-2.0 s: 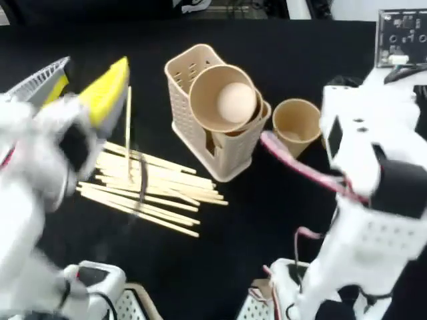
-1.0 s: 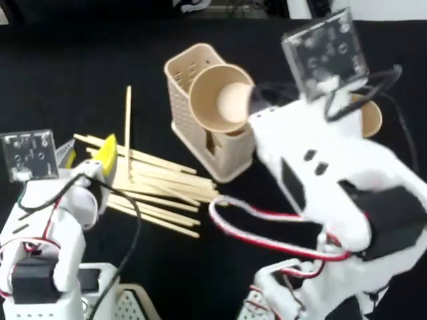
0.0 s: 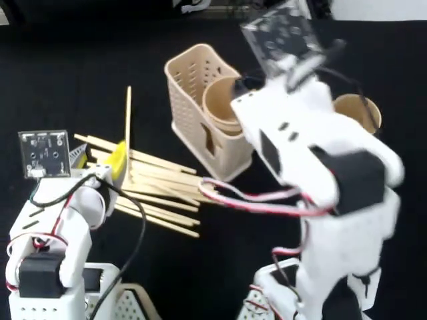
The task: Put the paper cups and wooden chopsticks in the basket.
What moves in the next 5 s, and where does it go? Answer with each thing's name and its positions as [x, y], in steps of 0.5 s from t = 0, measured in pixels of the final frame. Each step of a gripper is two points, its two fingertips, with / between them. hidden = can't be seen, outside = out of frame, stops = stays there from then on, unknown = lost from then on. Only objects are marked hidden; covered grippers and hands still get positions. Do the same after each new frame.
brown paper cup: [351, 124] [351, 124] [351, 124] [351, 124] [352, 97] [352, 71] [302, 81] [256, 82] [245, 86] [241, 85] [234, 94]
left gripper: [87, 144]/[124, 141] [90, 149]/[127, 147] [90, 149]/[127, 147] [90, 149]/[127, 147] [97, 152]/[132, 152] [103, 155]/[136, 156] [106, 158]/[139, 158] [107, 158]/[140, 158] stops
right gripper: [236, 84]/[250, 77] [347, 110]/[370, 103] [344, 121]/[368, 110] [336, 130]/[350, 117] [341, 109]/[352, 98] [346, 88]/[353, 79] [286, 103]/[293, 96] [239, 90]/[246, 82] [226, 95]/[234, 87] [232, 97]/[248, 82] [244, 106]/[266, 86]

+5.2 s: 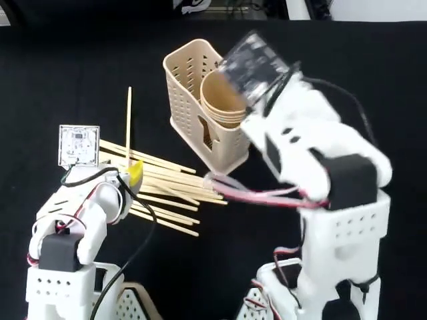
brown paper cup: hidden [296, 129] [296, 129] [300, 130] [316, 123] [319, 98] [278, 67] [250, 68] [232, 75] [228, 92] [228, 92]
left gripper: [110, 161]/[142, 161] [110, 161]/[142, 161] [110, 161]/[142, 161] [110, 161]/[142, 161] [110, 161]/[142, 161] [110, 161]/[142, 161] [110, 161]/[142, 161] [111, 162]/[143, 163] [111, 162]/[143, 163] [111, 162]/[143, 163] [125, 122]/[156, 122]
right gripper: [248, 110]/[270, 90] [273, 129]/[296, 109] [284, 138]/[304, 119] [289, 136]/[303, 119] [304, 125]/[313, 112] [303, 102]/[310, 95] [261, 78]/[268, 71] [235, 77]/[242, 71] [214, 83]/[223, 75] [237, 97]/[257, 77] [281, 128]/[297, 115]

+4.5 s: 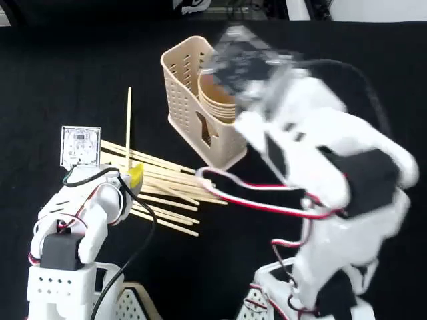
beige perforated basket: [211, 104] [211, 104] [211, 104] [212, 102] [213, 91] [211, 77] [213, 87] [218, 101] [213, 99] stops
brown paper cup: [227, 102] [227, 102] [227, 102] [227, 99] [228, 84] [235, 66] [237, 75] [239, 82] [237, 78] stops
brown paper cup: [228, 97] [228, 97] [228, 97] [228, 94] [229, 79] [236, 61] [238, 71] [240, 77] [238, 73] stops
brown paper cup: [228, 92] [228, 92] [228, 92] [228, 89] [230, 73] [237, 55] [240, 65] [240, 71] [238, 67] stops
brown paper cup: [226, 107] [226, 107] [226, 107] [226, 105] [228, 90] [233, 71] [236, 81] [238, 87] [236, 83] stops
left gripper: [111, 162]/[143, 163] [125, 122]/[156, 122] [139, 82]/[169, 82] [154, 52]/[179, 50] [167, 58]/[178, 54] [166, 63]/[172, 61] [169, 73]/[176, 72] [176, 97]/[183, 96] [165, 84]/[199, 80] [160, 65]/[199, 63] [135, 82]/[170, 79]
right gripper: [237, 97]/[257, 77] [281, 128]/[297, 115] [325, 159]/[337, 153] [354, 186]/[362, 186] [327, 197]/[335, 197] stops

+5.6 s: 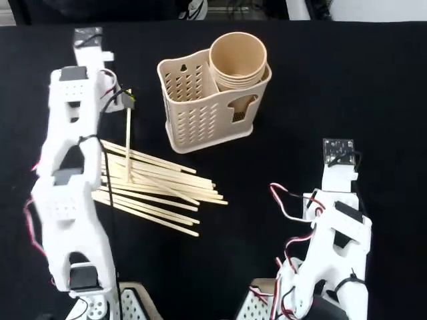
wooden chopstick: [128, 134] [128, 134] [123, 136] hidden hidden [102, 77] [147, 110] [141, 82] [130, 45] [159, 44] [173, 51]
left gripper: [105, 101]/[134, 98] [114, 101]/[139, 97] [118, 101]/[129, 100] [115, 100]/[121, 100] [96, 74]/[101, 74] [91, 35]/[99, 32] [148, 63]/[156, 62] [130, 44]/[141, 43] [105, 14]/[118, 12] [140, 4]/[154, 3] [157, 0]/[168, 0]

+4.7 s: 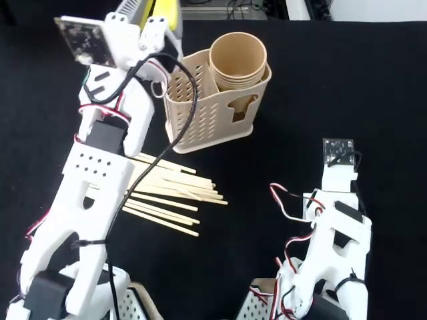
wooden chopstick: [170, 43] [175, 57] [180, 69] [204, 81] stops
wooden chopstick: [128, 153] [128, 153] [128, 153] [128, 153] [128, 153] [121, 160] [111, 169] [128, 123] [145, 78] [165, 47] [179, 49]
wooden chopstick: [148, 174] [148, 174] [148, 174] [148, 174] [148, 174] [138, 173] [125, 173] [134, 158] [142, 144] [147, 135] [147, 135]
wooden chopstick: [139, 203] [139, 203] [139, 203] [139, 203] [139, 203] [116, 217] [87, 234] stops
left gripper: [155, 0]/[168, 0] [158, 0]/[167, 0] [159, 35]/[185, 34] [72, 56]/[111, 54] [75, 133]/[101, 112] [92, 147]/[108, 130] [99, 139]/[106, 136] [116, 92]/[125, 90] [133, 46]/[143, 43] [148, 11]/[158, 9] [157, 0]/[166, 1]

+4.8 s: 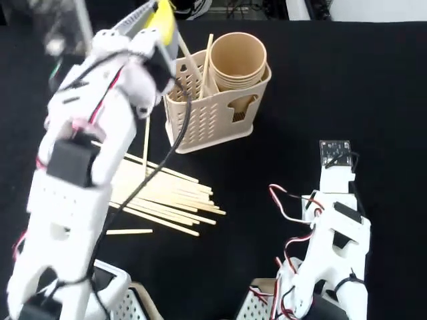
wooden chopstick: [181, 43] [175, 57] [190, 73] [199, 81] [198, 78] stops
wooden chopstick: [147, 135] [147, 135] [147, 135] [147, 135] [147, 135] [147, 135] [147, 135] [137, 131] [113, 119] [89, 108] [91, 110]
left gripper: [155, 0]/[165, 0] [159, 0]/[168, 1] [157, 25]/[180, 28] [149, 49]/[180, 51] [134, 72]/[162, 70] [124, 92]/[148, 88] [132, 99]/[153, 96] [126, 97]/[143, 95] [100, 80]/[113, 78] [74, 63]/[82, 62] [82, 65]/[89, 65]

